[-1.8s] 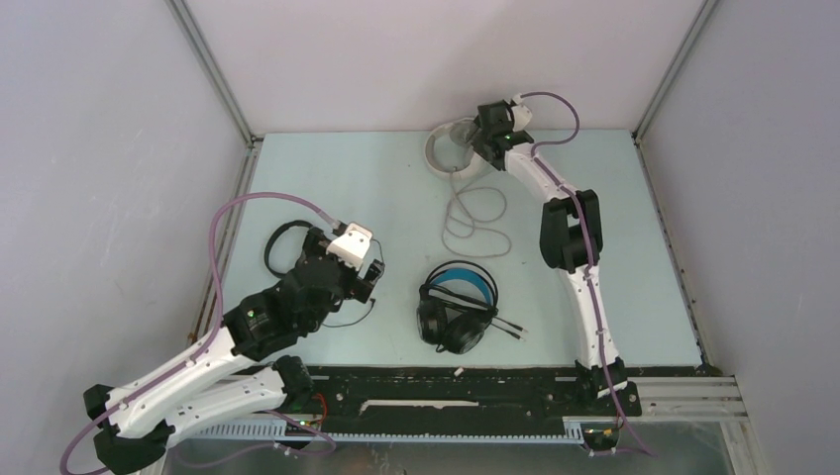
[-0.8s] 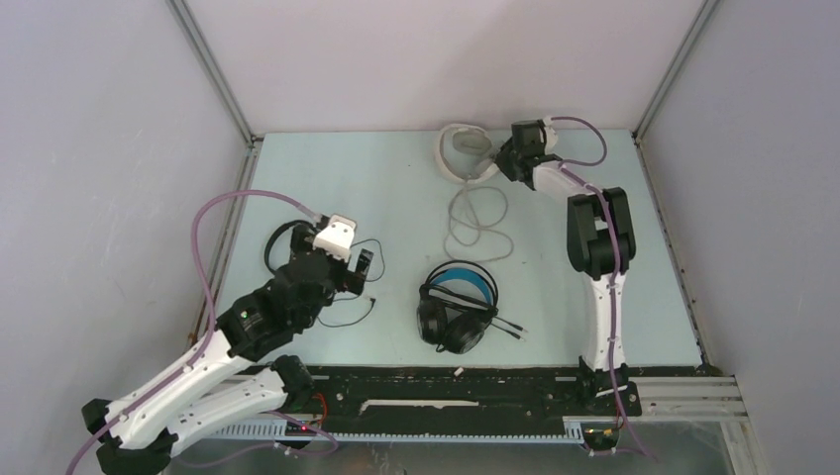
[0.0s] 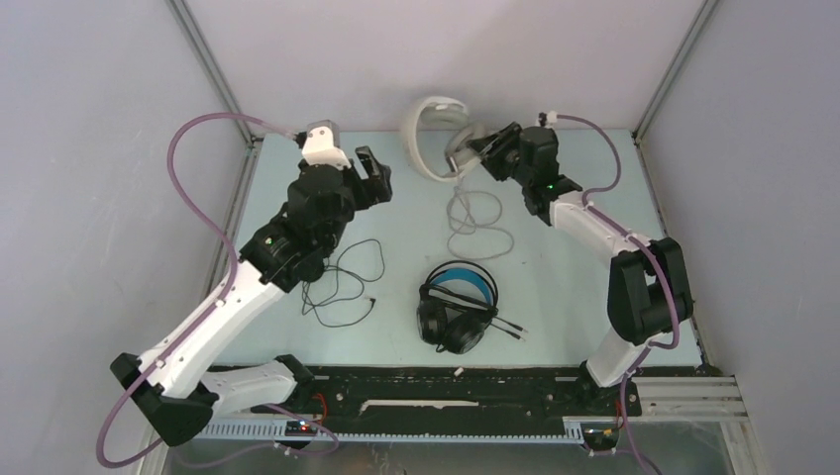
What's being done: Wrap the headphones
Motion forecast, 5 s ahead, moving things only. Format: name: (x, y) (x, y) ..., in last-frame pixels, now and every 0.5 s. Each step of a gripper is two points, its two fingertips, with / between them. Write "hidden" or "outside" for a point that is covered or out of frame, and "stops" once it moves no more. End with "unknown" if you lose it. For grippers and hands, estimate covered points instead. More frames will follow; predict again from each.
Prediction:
white wired headphones: (444, 139) (425, 153) (420, 157) (422, 154) (417, 146) (412, 120) (412, 133) (417, 180) (417, 195) (424, 192) (422, 189)
robot's left gripper: (353, 176)/(387, 169) (363, 161)/(396, 151) (365, 162)/(390, 153) (379, 169)/(379, 169) (368, 149)/(368, 149) (354, 117)/(354, 117) (358, 105)/(358, 105) (371, 157)/(371, 157) (378, 166)/(378, 166) (362, 166)/(385, 175) (369, 167)/(391, 175)
robot's right gripper: (471, 144)/(478, 154) (451, 156)/(459, 166) (447, 155)/(458, 162) (449, 155)/(461, 161) (456, 152)/(481, 153) (484, 154)/(509, 138) (467, 163)/(492, 140) (446, 177)/(473, 137) (437, 183)/(453, 157) (449, 172)/(462, 158) (451, 170)/(465, 158)

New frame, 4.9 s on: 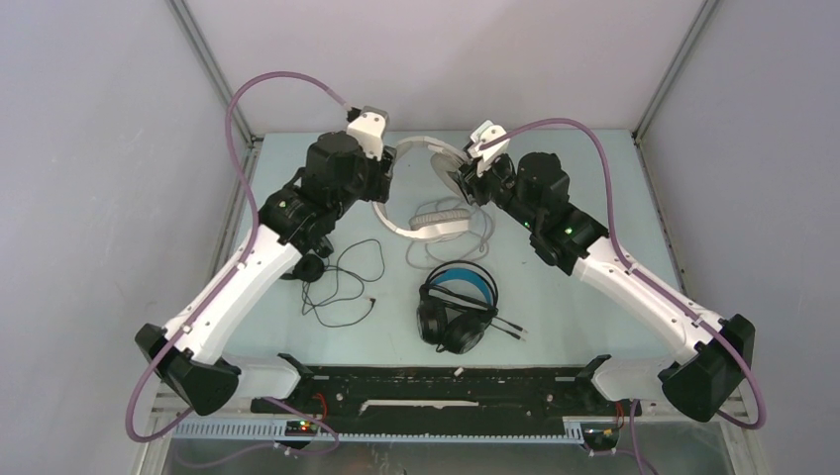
white wired headphones: (423, 189) (419, 192) (416, 189) (407, 173) (405, 149) (403, 132) (398, 124) (396, 124) (404, 145) (413, 187) (423, 233)
robot's left gripper: (366, 166)/(390, 174) (379, 170)/(380, 171) (377, 170)/(378, 170) (349, 150)/(350, 150) (358, 136)/(359, 136) (364, 124)/(366, 124) (365, 107)/(366, 107) (366, 112)/(367, 112) (373, 123)/(374, 123) (408, 170)/(409, 170) (428, 211)/(429, 211)
robot's right gripper: (451, 170)/(465, 158) (451, 170)/(465, 158) (448, 178)/(472, 155) (479, 182)/(500, 149) (473, 216)/(487, 183) (456, 217)/(465, 188) (447, 217)/(455, 192) (433, 225)/(438, 202) (432, 215)/(432, 214) (434, 208)/(434, 208) (443, 200)/(443, 199)

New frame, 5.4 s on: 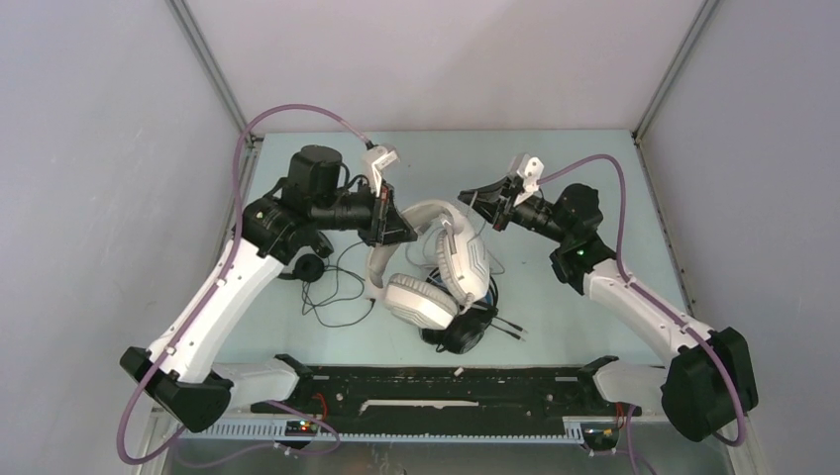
white wired headphones: (429, 266) (416, 264) (407, 249) (403, 236) (401, 218) (398, 189) (400, 168) (403, 164) (406, 162) (405, 154) (400, 140)
robot's left gripper: (416, 235)/(417, 236) (387, 233)/(388, 234) (366, 211)/(368, 212) (356, 202)/(357, 203) (352, 193)/(353, 193) (346, 167)/(348, 167) (341, 153)/(343, 153) (350, 153)/(351, 153) (356, 153)/(357, 153) (351, 153)/(352, 152) (348, 145)/(349, 144)
robot's right gripper: (460, 193)/(460, 193) (464, 195)/(464, 194) (451, 208)/(451, 208) (434, 217)/(434, 217) (417, 212)/(417, 211) (407, 207)/(407, 205) (395, 212)/(396, 211) (385, 204)/(385, 203) (381, 200)/(381, 199) (386, 206)/(388, 203) (399, 235)/(401, 230)

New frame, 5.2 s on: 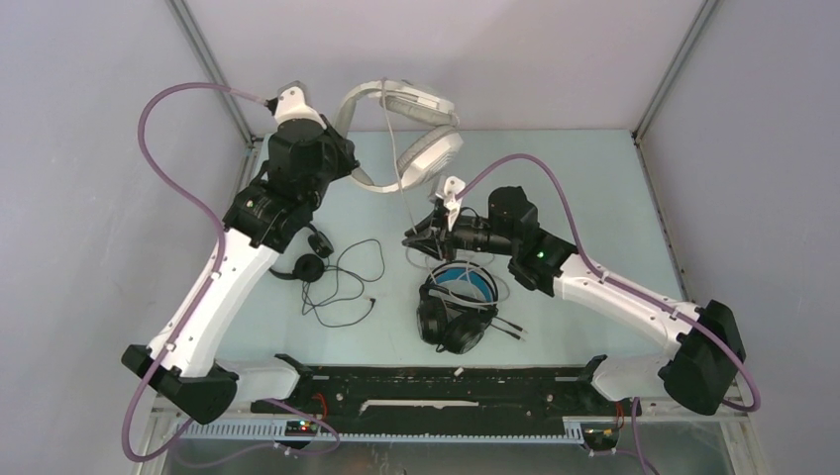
white wired headphones: (399, 136) (395, 131) (396, 130) (418, 177) (429, 218) (425, 233) (417, 241) (411, 246) (408, 242) (409, 235) (409, 224)
robot's left gripper: (348, 144)/(350, 143) (349, 140)/(350, 140) (356, 138)/(357, 137) (403, 176)/(403, 175) (407, 211)/(407, 211) (400, 201)/(400, 202) (399, 199)/(400, 200) (399, 181)/(399, 182) (406, 180)/(406, 182) (391, 177)/(392, 179) (370, 179)/(371, 180)
robot's right gripper: (402, 241)/(404, 235) (418, 256)/(420, 249) (437, 228)/(437, 228) (444, 210)/(444, 210) (447, 201)/(447, 201) (446, 235)/(446, 235) (447, 248)/(447, 248) (450, 242)/(450, 242) (452, 233)/(452, 233) (451, 226)/(451, 226) (445, 208)/(445, 209)

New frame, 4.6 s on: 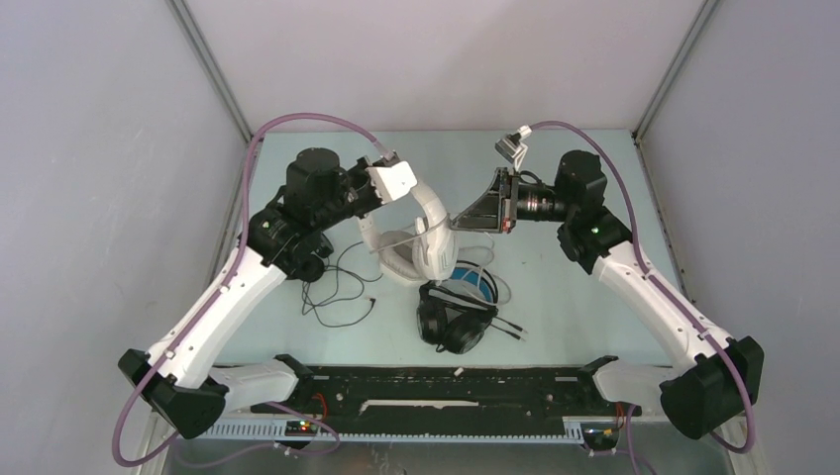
white wired headphones: (409, 232) (408, 220) (404, 206) (407, 190) (413, 173) (421, 157) (423, 138) (420, 110) (414, 91) (403, 85) (401, 85)
robot's left gripper: (386, 175)/(387, 177) (365, 183)/(366, 184) (358, 181)/(359, 182) (353, 176)/(355, 176) (361, 172)/(363, 172) (370, 164)/(372, 164) (378, 147)/(379, 147) (376, 122)/(378, 122) (380, 108)/(381, 108) (375, 98)/(376, 98) (380, 97)/(381, 96)
robot's right gripper: (451, 223)/(451, 223) (438, 207)/(438, 207) (418, 206)/(418, 206) (409, 213)/(411, 211) (407, 224)/(409, 221) (416, 256)/(419, 249) (416, 260)/(421, 246) (420, 257)/(423, 249) (441, 235)/(442, 235) (480, 222)/(481, 222) (539, 224)/(540, 224)

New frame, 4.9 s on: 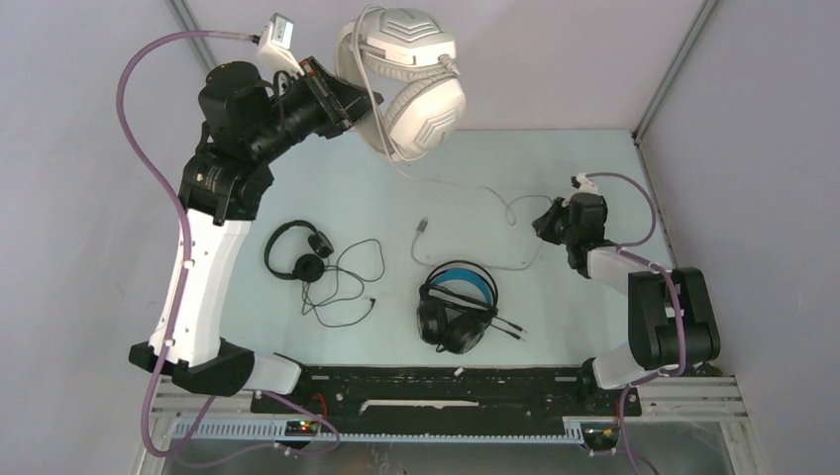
white wired headphones: (402, 84) (400, 92) (397, 102) (393, 111) (390, 119) (391, 119) (393, 118) (392, 120) (392, 127) (386, 128) (371, 117)
robot's left gripper: (380, 97)/(381, 96) (381, 101)/(382, 101) (373, 96)/(374, 96) (363, 134)/(364, 134) (349, 132)/(350, 131) (355, 132)/(356, 131) (365, 133)/(366, 133) (365, 131)/(365, 131) (355, 133)/(356, 133) (341, 131)/(342, 131) (337, 129)/(338, 128)
robot's right gripper: (535, 223)/(535, 223) (569, 228)/(570, 228) (581, 234)/(581, 235) (576, 209)/(585, 217) (582, 182)/(602, 192) (454, 211)/(467, 184) (413, 241)/(419, 208) (413, 260)/(419, 239) (432, 232)/(432, 232) (445, 225)/(445, 225) (445, 225)/(445, 225)

